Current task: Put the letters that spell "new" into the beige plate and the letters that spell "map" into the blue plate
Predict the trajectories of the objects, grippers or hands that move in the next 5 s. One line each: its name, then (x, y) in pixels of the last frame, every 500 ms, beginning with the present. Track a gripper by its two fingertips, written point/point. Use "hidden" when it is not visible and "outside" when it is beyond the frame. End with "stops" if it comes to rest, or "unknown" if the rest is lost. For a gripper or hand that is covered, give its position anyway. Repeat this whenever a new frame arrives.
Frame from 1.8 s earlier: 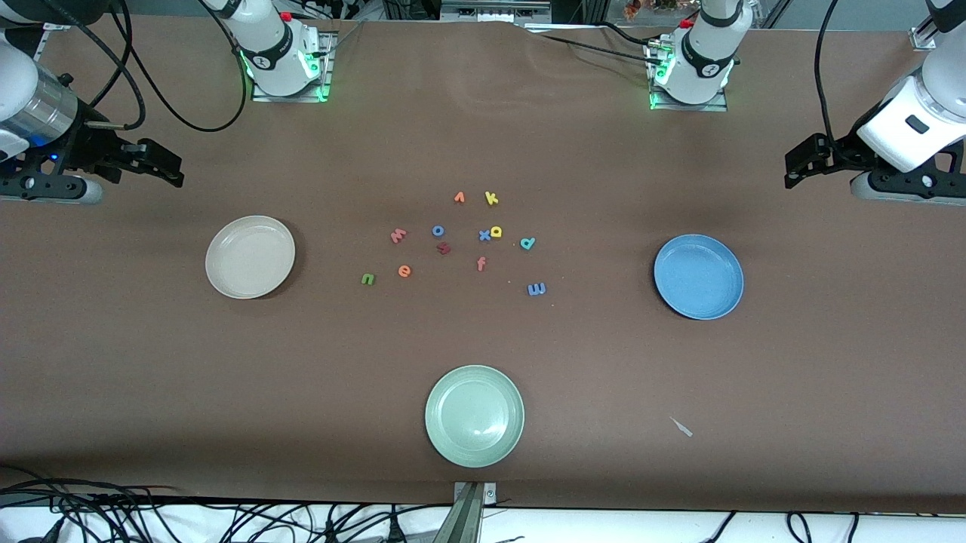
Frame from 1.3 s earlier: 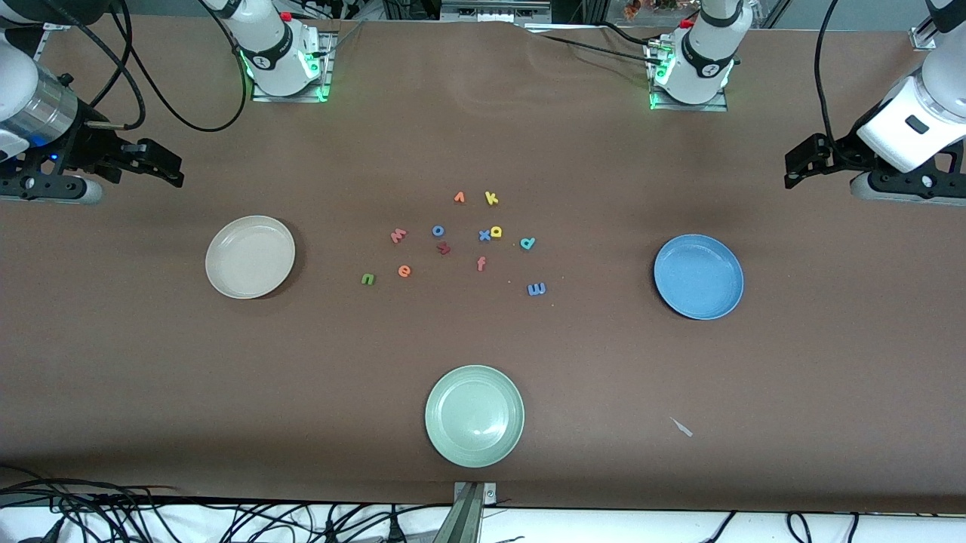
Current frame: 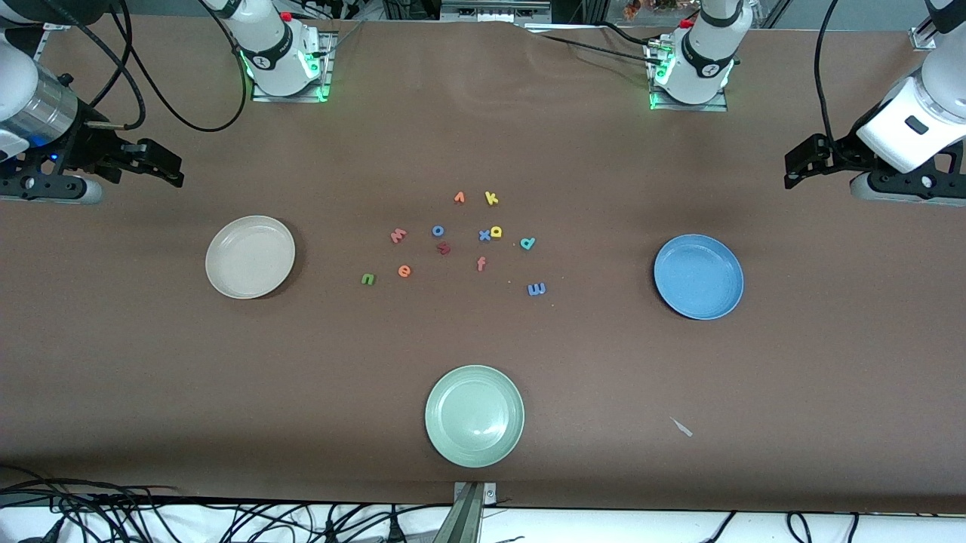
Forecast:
robot's left gripper: (787, 183)/(846, 188) (787, 183)/(846, 188) (787, 183)/(846, 188) (788, 183)/(847, 188) (787, 185)/(845, 190) (787, 185)/(846, 190) (783, 187)/(841, 193) (773, 190)/(831, 196) (730, 207)/(784, 217) (645, 248)/(692, 266) (592, 272)/(624, 306)
robot's right gripper: (122, 179)/(179, 182) (122, 179)/(179, 182) (122, 179)/(179, 182) (122, 179)/(179, 182) (122, 179)/(179, 182) (122, 179)/(178, 183) (121, 183)/(178, 186) (143, 199)/(197, 202) (242, 235)/(292, 239) (318, 259)/(360, 269) (340, 268)/(374, 284)

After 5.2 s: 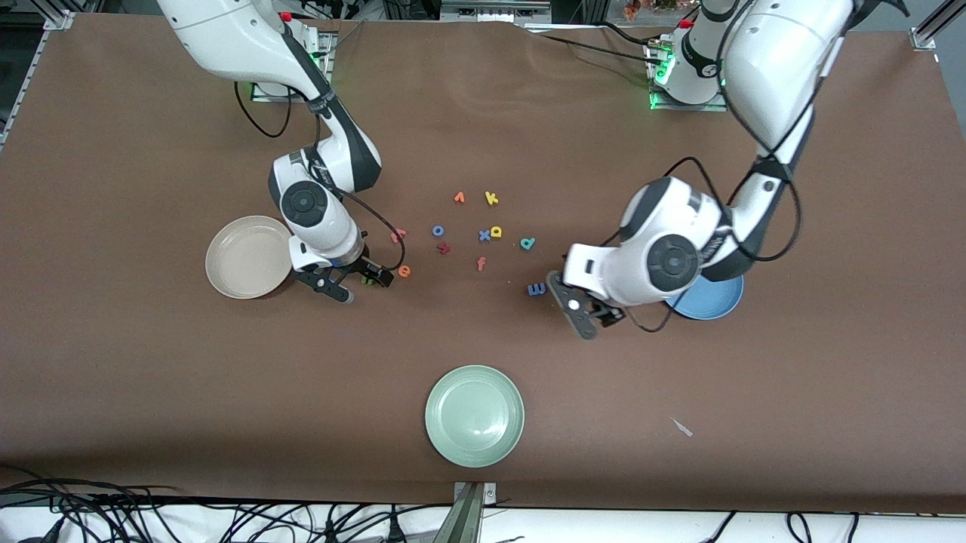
green letter n: (368, 279) (368, 279) (368, 279) hidden hidden hidden hidden hidden hidden (255, 252) (255, 252)
robot's left gripper: (568, 270)/(590, 308) (535, 264)/(543, 304) (536, 276)/(540, 306) (535, 287)/(537, 299) (568, 293)/(571, 306) (681, 301)/(686, 313) (703, 268)/(709, 279) (696, 261)/(710, 289) (700, 270)/(726, 305) (661, 268)/(694, 296) (591, 247)/(627, 268)
robot's right gripper: (349, 266)/(382, 283) (350, 268)/(380, 284) (358, 274)/(374, 283) (361, 278)/(370, 282) (314, 274)/(325, 278) (250, 249)/(261, 250) (237, 237)/(249, 239) (230, 246)/(266, 253) (293, 236)/(328, 256) (349, 222)/(377, 248) (370, 219)/(396, 245)

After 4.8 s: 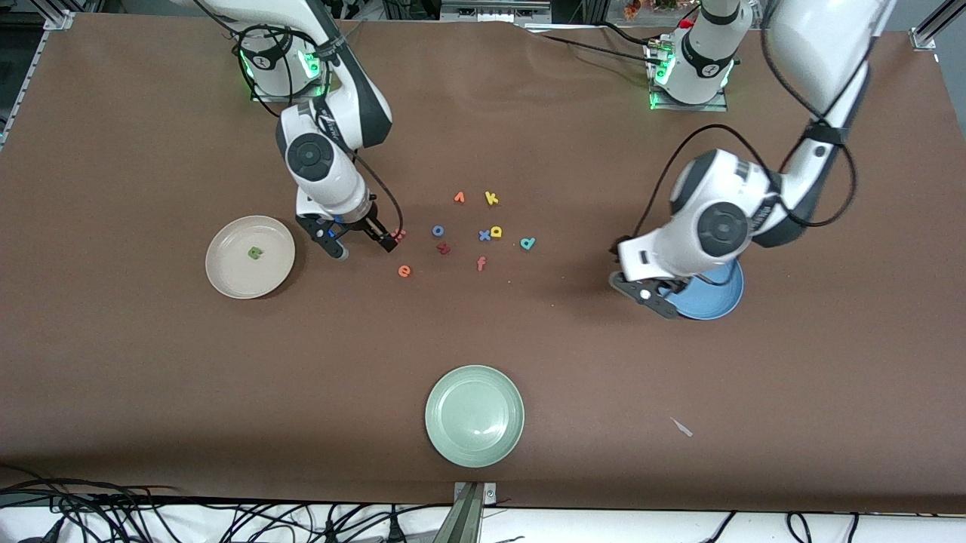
pink-red letter w: (398, 235) hidden hidden hidden (398, 235) hidden hidden hidden hidden (278, 246) (278, 246)
robot's left gripper: (617, 258)/(653, 280) (545, 230)/(581, 247) (509, 222)/(541, 239) (516, 230)/(543, 246) (520, 235)/(537, 245) (520, 237)/(535, 246) (526, 245)/(536, 251) (592, 276)/(602, 283) (682, 295)/(692, 303) (678, 273)/(689, 284) (672, 272)/(705, 296)
robot's right gripper: (362, 220)/(388, 246) (375, 224)/(399, 248) (383, 223)/(405, 245) (386, 225)/(404, 242) (392, 232)/(399, 239) (386, 231)/(395, 238) (298, 236)/(309, 240) (256, 237)/(279, 243) (277, 253)/(319, 259) (340, 258)/(381, 261) (380, 265)/(419, 268)

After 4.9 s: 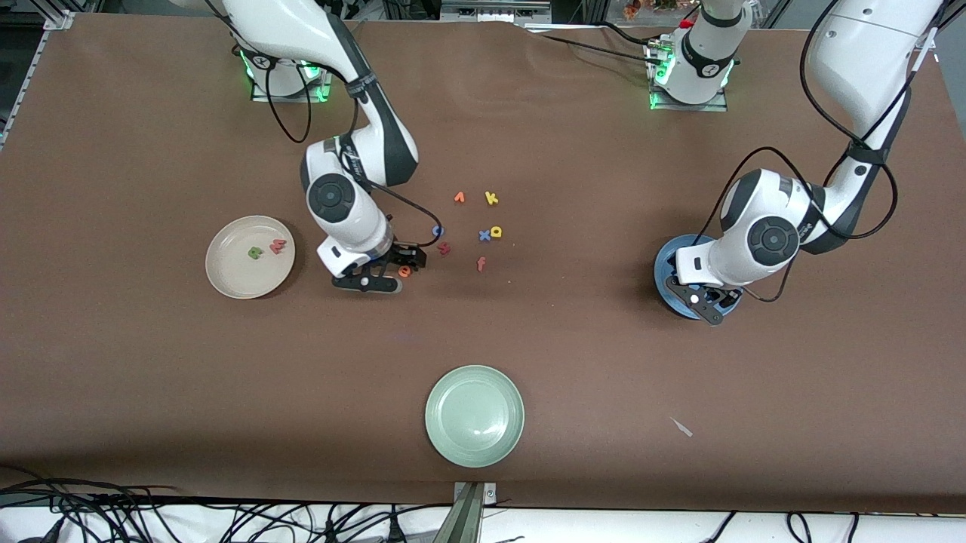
robot's left gripper: (675, 271)/(704, 295) (645, 270)/(682, 288) (624, 265)/(661, 285) (623, 266)/(660, 286) (623, 267)/(660, 287) (624, 267)/(661, 287) (624, 268)/(661, 288) (624, 268)/(661, 288) (625, 269)/(662, 289) (624, 270)/(661, 290) (586, 252)/(619, 277)
robot's right gripper: (375, 264)/(414, 267) (384, 270)/(422, 273) (391, 270)/(425, 272) (395, 271)/(420, 273) (397, 272)/(416, 273) (399, 272)/(414, 273) (401, 272)/(413, 272) (364, 271)/(376, 272) (290, 261)/(303, 262) (250, 260)/(269, 265) (244, 263)/(286, 271)

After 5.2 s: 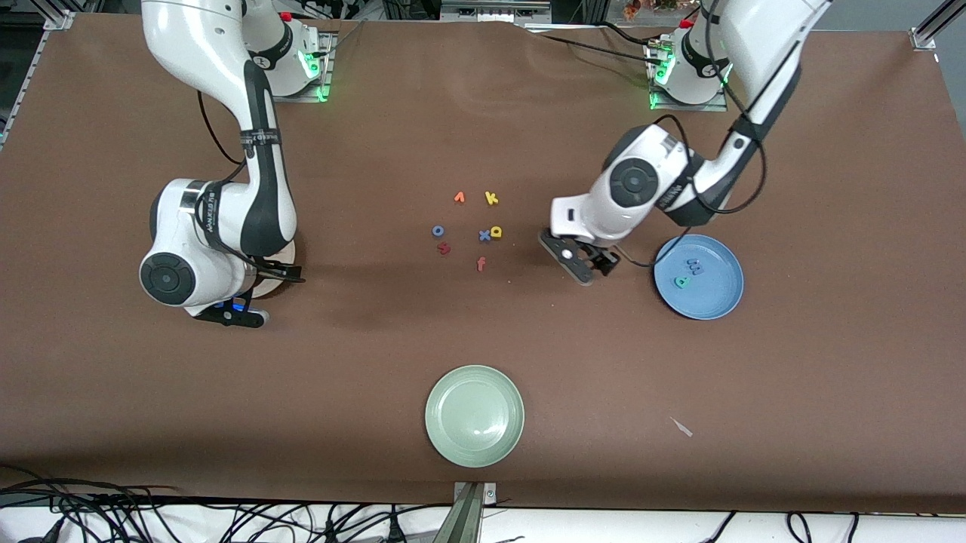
robot's left gripper: (563, 236)/(592, 266) (518, 220)/(535, 255) (497, 209)/(508, 243) (498, 213)/(506, 242) (496, 216)/(501, 240) (491, 215)/(497, 238) (492, 225)/(495, 235) (515, 235)/(518, 245) (608, 257)/(613, 268) (672, 267)/(678, 278) (704, 281)/(710, 291)
robot's right gripper: (248, 261)/(291, 268) (258, 258)/(303, 263) (251, 246)/(297, 249) (193, 222)/(245, 218) (138, 211)/(198, 208) (101, 207)/(162, 207) (90, 208)/(152, 206) stops

